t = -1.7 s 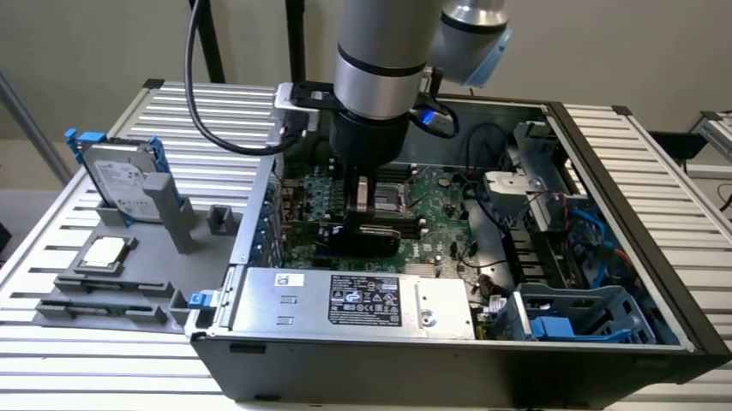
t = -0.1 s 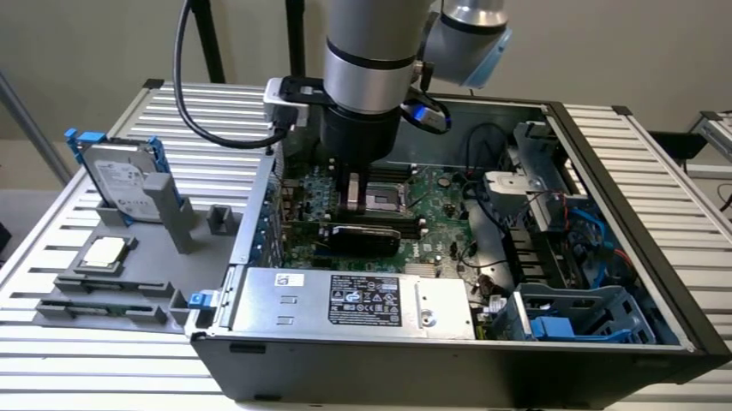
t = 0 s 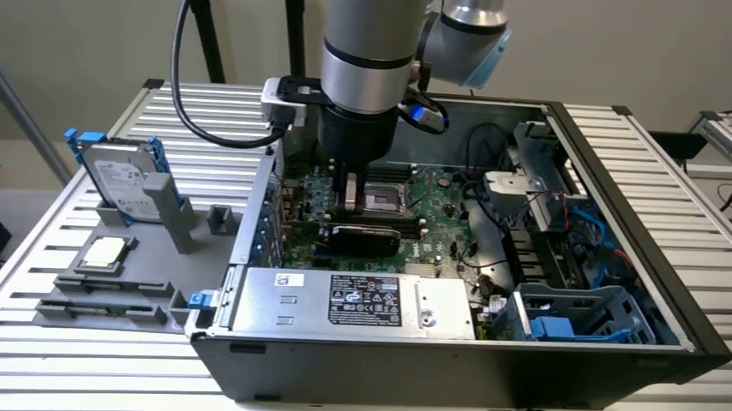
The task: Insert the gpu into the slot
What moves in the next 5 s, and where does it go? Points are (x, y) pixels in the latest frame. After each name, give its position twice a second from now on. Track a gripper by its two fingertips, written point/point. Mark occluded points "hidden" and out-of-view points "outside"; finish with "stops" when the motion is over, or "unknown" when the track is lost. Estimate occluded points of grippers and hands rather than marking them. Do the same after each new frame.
gripper: (341, 218)/(341, 218) (330, 220)/(330, 221) (319, 223)/(319, 223) (310, 221)/(310, 221) (303, 218)/(303, 218) (298, 216)/(298, 217) (296, 215)/(296, 215) (292, 214)/(292, 214) (290, 212)/(290, 213) stops

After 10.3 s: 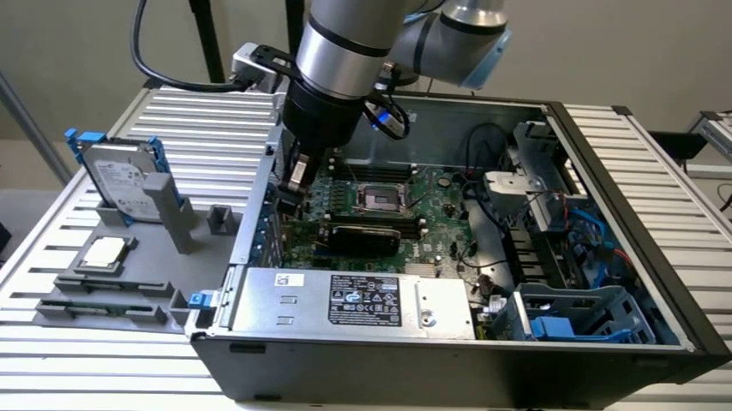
gripper: (286, 208)/(286, 209) (285, 207)/(285, 207) (285, 206)/(284, 206) (284, 206)/(284, 206) (284, 207)/(283, 207) (284, 207)/(283, 207) (285, 204)/(285, 204) (294, 204)/(294, 204) (307, 207)/(307, 207) (320, 208)/(319, 209) (327, 207)/(327, 207)

